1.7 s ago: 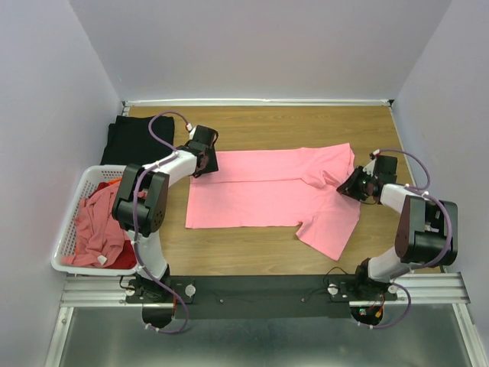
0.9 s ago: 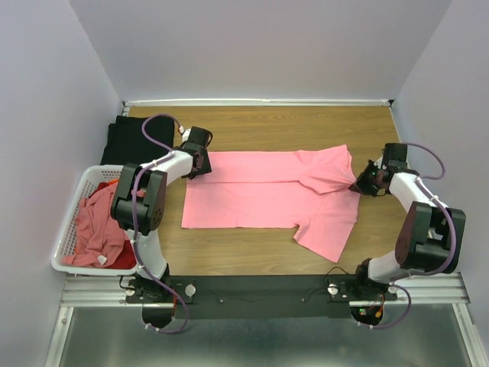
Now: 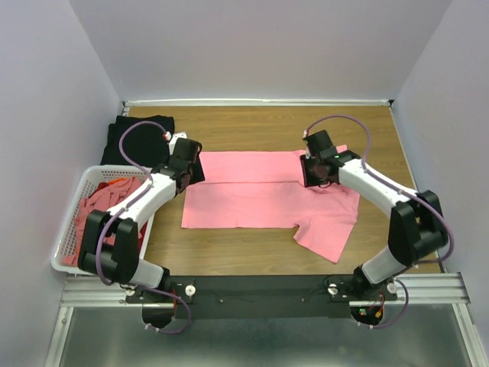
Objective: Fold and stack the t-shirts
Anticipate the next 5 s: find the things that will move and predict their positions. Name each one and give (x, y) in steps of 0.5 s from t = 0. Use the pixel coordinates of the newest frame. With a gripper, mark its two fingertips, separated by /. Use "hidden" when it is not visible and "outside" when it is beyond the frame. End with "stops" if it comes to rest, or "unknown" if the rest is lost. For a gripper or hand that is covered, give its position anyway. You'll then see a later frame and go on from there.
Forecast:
robot's right gripper: (306, 183)/(313, 182) (308, 188)/(313, 186) (312, 185)/(316, 184) (312, 186)/(312, 186) (306, 190)/(306, 190) (305, 175)/(312, 174) (303, 195)/(309, 194) (303, 193)/(306, 193) (306, 196)/(306, 196) stops

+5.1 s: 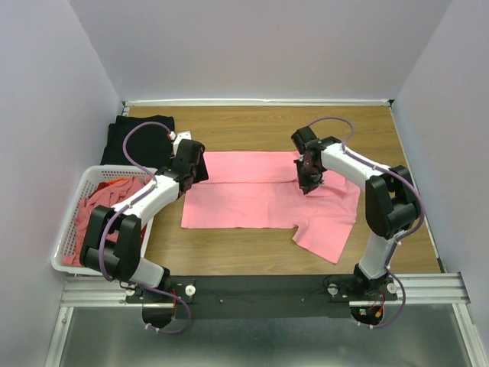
robot's left gripper: (186, 176)/(202, 173) (187, 177)/(202, 174) (187, 177)/(203, 174) (188, 176)/(204, 173) (189, 176)/(205, 173) (190, 176)/(206, 173) (190, 176)/(206, 173) (190, 176)/(206, 174) (191, 172)/(207, 169) (193, 160)/(207, 157) (194, 160)/(207, 156)
robot's right gripper: (305, 193)/(305, 193) (300, 197)/(303, 197) (321, 181)/(342, 187) (334, 181)/(351, 194) (326, 181)/(340, 193) (328, 187)/(335, 194) (338, 191)/(338, 192) (345, 190)/(345, 190) (346, 175)/(355, 183) (345, 150)/(353, 156) (341, 149)/(344, 151)

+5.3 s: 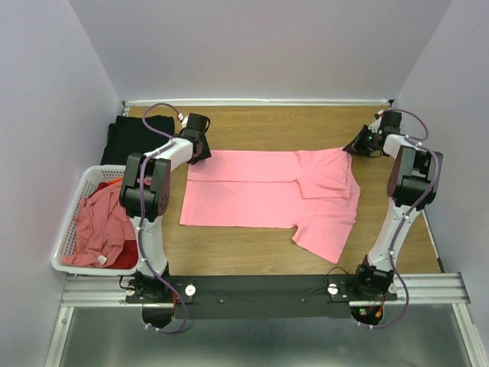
pink t-shirt: (277, 195) (286, 184) (289, 178) (290, 177) (290, 177) (290, 177) (290, 177) (290, 177) (290, 180) (288, 179) (288, 173)
robot's left gripper: (195, 159)/(204, 157) (204, 151)/(210, 148) (201, 145)/(215, 139) (177, 158)/(194, 151) (183, 200)/(198, 195) (190, 204)/(204, 201) (201, 201)/(201, 201) (201, 202)/(201, 202) (200, 203)/(200, 203) (194, 204)/(194, 204) (194, 184)/(194, 184)
robot's right gripper: (344, 150)/(344, 150) (358, 142)/(358, 142) (358, 133)/(366, 138) (375, 142)/(392, 154) (361, 192)/(376, 203) (359, 195)/(373, 206) (356, 198)/(370, 208) (357, 201)/(367, 208) (363, 208)/(363, 208) (366, 204)/(366, 204) (366, 183)/(366, 183)

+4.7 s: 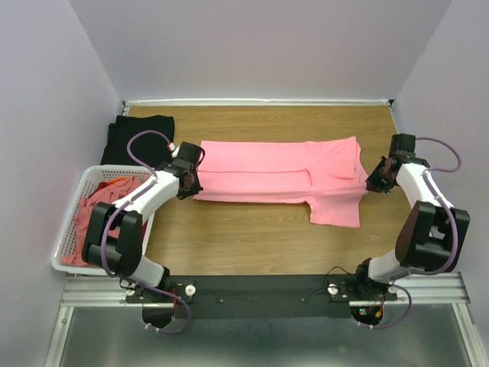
pink t-shirt: (287, 176) (288, 170) (288, 170) (288, 169) (288, 169) (288, 169) (287, 168) (285, 165) stops
robot's left gripper: (193, 193)/(193, 193) (194, 181)/(194, 181) (195, 179)/(195, 179) (196, 179)/(196, 179) (185, 174)/(201, 170) (185, 193)/(203, 189) (187, 193)/(204, 189) (189, 185)/(207, 181) (192, 185)/(209, 181) (192, 185)/(209, 179) (198, 178)/(204, 175)
robot's right gripper: (368, 189)/(368, 189) (366, 178)/(366, 178) (365, 180)/(365, 180) (365, 178)/(365, 178) (361, 177)/(372, 185) (348, 206)/(362, 215) (348, 210)/(348, 210) (348, 160)/(348, 160) (342, 139)/(342, 139) (340, 144)/(340, 144) (340, 143)/(340, 143)

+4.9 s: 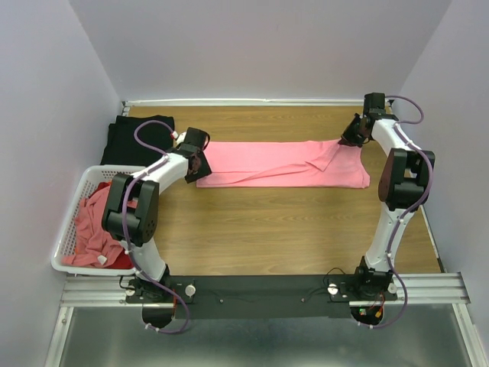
pink t-shirt: (284, 164) (284, 164) (284, 164) (284, 163) (284, 163) (284, 163) (284, 163) (284, 163) (276, 178) (269, 191) (267, 194)
robot's left gripper: (196, 178)/(205, 174) (201, 175)/(201, 175) (195, 165)/(195, 165) (197, 163)/(197, 163) (190, 163)/(197, 160) (196, 154)/(209, 150) (232, 160)/(245, 158) (237, 174)/(249, 171) (215, 183)/(226, 178) (205, 198)/(219, 192) (280, 184)/(293, 180)
robot's right gripper: (340, 143)/(340, 143) (339, 143)/(339, 143) (339, 144)/(339, 144) (345, 144)/(345, 144) (342, 142)/(347, 146) (337, 141)/(344, 146) (338, 141)/(344, 147) (340, 163)/(347, 168) (343, 185)/(350, 191) (336, 196)/(344, 204) (337, 172)/(344, 180)

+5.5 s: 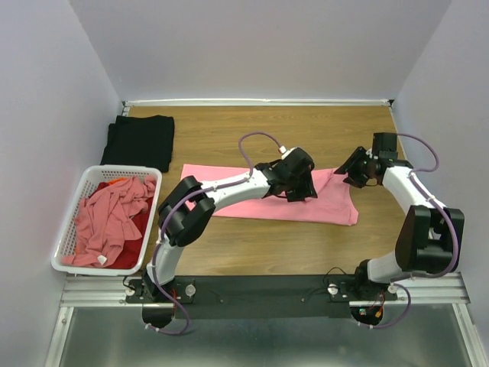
robot's left gripper: (305, 199)/(316, 196) (304, 204)/(314, 201) (304, 199)/(312, 196) (306, 196)/(306, 196) (305, 194)/(305, 194) (303, 195)/(303, 195) (295, 193)/(295, 193) (292, 194)/(292, 194) (288, 200)/(288, 200) (282, 199)/(288, 198) (297, 185)/(297, 185)
robot's right gripper: (336, 172)/(344, 180) (335, 170)/(343, 177) (335, 170)/(342, 177) (333, 168)/(340, 175) (332, 170)/(335, 173) (332, 170)/(332, 171) (336, 163)/(336, 163) (336, 184)/(336, 184) (336, 193)/(336, 193) (336, 190)/(342, 195) (329, 184)/(332, 187)

